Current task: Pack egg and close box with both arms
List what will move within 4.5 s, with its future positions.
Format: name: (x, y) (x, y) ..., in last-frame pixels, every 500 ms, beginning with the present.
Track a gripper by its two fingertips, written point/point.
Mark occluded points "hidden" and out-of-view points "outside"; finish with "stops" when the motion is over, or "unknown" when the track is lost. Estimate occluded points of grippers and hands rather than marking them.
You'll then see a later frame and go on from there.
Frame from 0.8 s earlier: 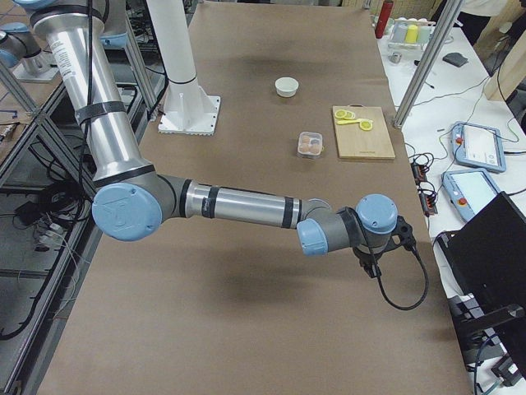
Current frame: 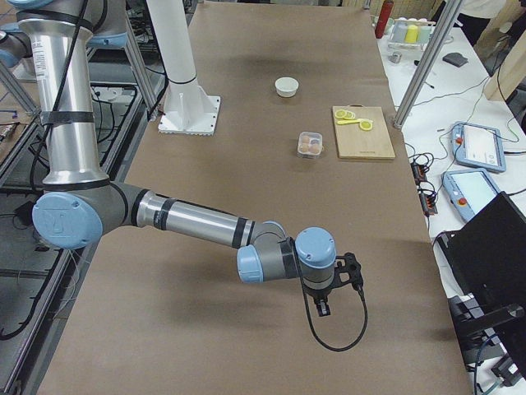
robot's right gripper: (318, 292)/(322, 310) (302, 288)/(307, 320) (300, 264)/(303, 295) (304, 254)/(307, 284) (307, 253)/(310, 283) (308, 254)/(312, 284) (309, 254)/(312, 284) stops

